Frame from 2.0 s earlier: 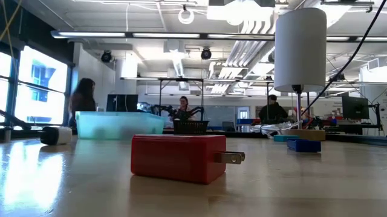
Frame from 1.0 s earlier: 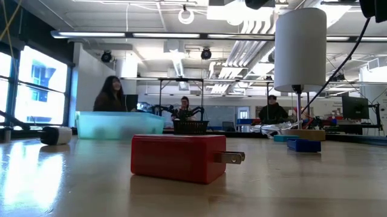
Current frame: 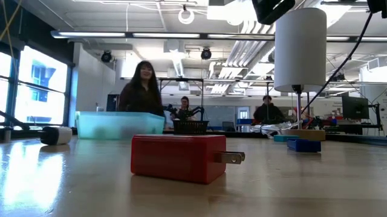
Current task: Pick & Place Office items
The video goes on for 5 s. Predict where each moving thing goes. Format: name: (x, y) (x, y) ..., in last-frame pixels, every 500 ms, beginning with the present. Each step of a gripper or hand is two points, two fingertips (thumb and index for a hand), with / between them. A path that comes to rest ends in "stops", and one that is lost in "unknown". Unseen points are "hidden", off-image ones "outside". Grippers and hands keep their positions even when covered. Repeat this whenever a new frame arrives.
hand on the left: outside (179, 118)/(178, 124) (206, 120)/(206, 125) (236, 127)/(235, 132) (257, 126)/(256, 132) (258, 128)/(256, 133) (246, 132)/(242, 135) (238, 132)/(235, 136) stops
hand on the right: outside (181, 119)/(179, 123) (216, 127)/(220, 131) (247, 129)/(252, 133) outside outside outside outside outside outside outside
robot's left gripper: outside outside (184, 25)/(181, 11) (172, 52)/(172, 44) (169, 56)/(170, 49) (173, 65)/(173, 60) (179, 70)/(179, 65) (181, 68)/(180, 62) (180, 69)/(180, 63) (180, 69)/(180, 62) (177, 69)/(176, 59)
robot's right gripper: outside (258, 15)/(256, 20) (206, 56)/(207, 58) (204, 80)/(205, 81) (192, 103)/(194, 104) (193, 120)/(194, 120) (198, 122)/(199, 122) (194, 123)/(197, 123) (191, 122)/(196, 120) (190, 98)/(196, 96) (251, 110)/(248, 110)

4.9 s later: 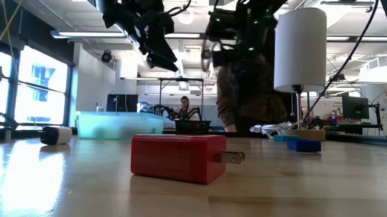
hand on the left: (236, 131)/(232, 135) (235, 131)/(232, 135) (235, 131)/(232, 135) (235, 131)/(232, 135) (235, 131)/(232, 135) (235, 131)/(232, 135) (234, 131)/(231, 135) (235, 124)/(233, 129) (246, 86)/(250, 101) (237, 95)/(220, 86) (245, 99)/(250, 113)
robot's left gripper: (177, 70)/(177, 62) (180, 69)/(178, 57) (180, 77)/(178, 62) (179, 71)/(175, 52) (179, 71)/(175, 52) (179, 71)/(175, 52) (178, 71)/(175, 52) (178, 71)/(175, 51) (178, 70)/(174, 50) (176, 66)/(169, 45) (176, 66)/(169, 44)
robot's right gripper: (234, 109)/(232, 108) (311, 111)/(304, 111) (351, 113)/(339, 110) outside/(360, 111) outside outside outside outside outside outside outside

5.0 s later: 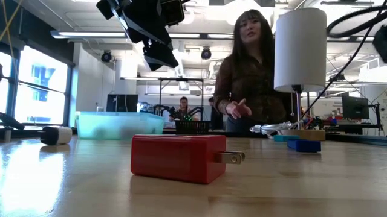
hand on the left: (245, 99)/(250, 113) (253, 100)/(258, 113) (268, 98)/(277, 107) outside (216, 105)/(204, 109) (195, 106)/(183, 103) (185, 108)/(174, 102) (202, 117)/(185, 108) (214, 119)/(196, 115) (223, 113)/(205, 113) (225, 100)/(209, 100)
robot's left gripper: (176, 66)/(169, 44) (175, 67)/(169, 45) (174, 68)/(167, 47) (174, 68)/(167, 47) (173, 68)/(166, 47) (173, 69)/(165, 48) (172, 69)/(164, 48) (169, 67)/(160, 45) (175, 72)/(167, 56) (229, 45)/(228, 25) (244, 7)/outside
robot's right gripper: outside outside outside outside outside outside outside outside outside (306, 31)/(315, 46) outside/(266, 1)

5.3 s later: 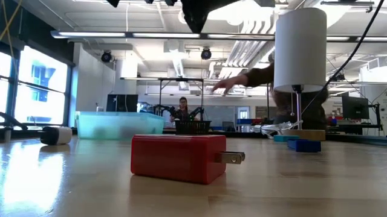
light grey power adapter: hidden hidden hidden hidden hidden hidden hidden hidden (158, 27) (140, 63) (129, 109)
hand on the left: (224, 94)/(211, 92) (241, 102)/(230, 102) (257, 110)/(249, 111) (280, 115)/(274, 117) (320, 122)/(322, 127) (333, 117)/(334, 122) (329, 104)/(317, 105) (361, 128)/(361, 130) outside outside outside
robot's left gripper: outside outside outside outside outside outside outside outside (186, 10)/outside (132, 79)/(140, 77) (118, 109)/(128, 107)
robot's right gripper: outside outside outside outside outside outside outside outside outside outside (228, 8)/(231, 32)

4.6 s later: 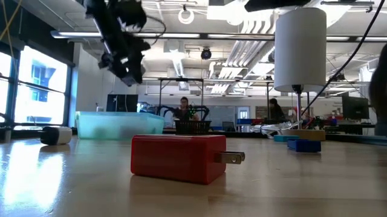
light grey power adapter: (134, 75) (128, 118) hidden hidden hidden hidden hidden hidden hidden hidden hidden
white and black charger: (56, 136) (56, 136) (56, 136) (56, 136) (56, 136) (56, 136) (56, 136) (56, 136) (54, 135) (50, 135) (72, 119)
robot's left gripper: (131, 85)/(140, 83) (117, 114)/(128, 113) (113, 118)/(125, 118) (108, 94)/(118, 94) (74, 79)/(84, 75) (45, 93)/(57, 94) (53, 114)/(61, 118) (56, 123)/(63, 127) (49, 132)/(58, 136) (44, 139)/(50, 143) (67, 124)/(70, 125)
robot's right gripper: outside/(247, 9) (227, 7)/(231, 32) (228, 7)/(231, 31) (229, 7)/(231, 32) (232, 5)/(232, 32) (232, 1)/(231, 30) (232, 2)/(232, 31) (237, 17)/(235, 43) (236, 13)/(234, 40) (236, 12)/(233, 39) (233, 10)/(230, 37)

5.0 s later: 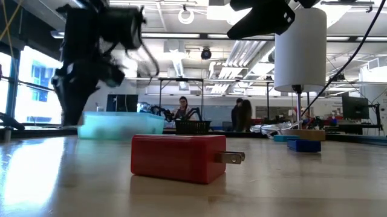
robot's left gripper: (67, 124)/(70, 125) (118, 77)/(123, 76) (119, 104)/(125, 104) (110, 120)/(115, 120) (114, 121)/(124, 122) (112, 115)/(119, 120) (114, 112)/(120, 119) (115, 108)/(120, 115) (134, 89)/(139, 88) (139, 76)/(141, 73) (139, 73)/(140, 70)
robot's right gripper: (233, 10)/(230, 37) (228, 7)/(227, 36) (223, 43)/(223, 53) (213, 72)/(214, 73) (208, 79)/(211, 82) (207, 79)/(210, 82) (209, 78)/(211, 83) (210, 80)/(212, 84) (240, 58)/(243, 63) (306, 66)/(290, 85) (315, 105)/(303, 102)

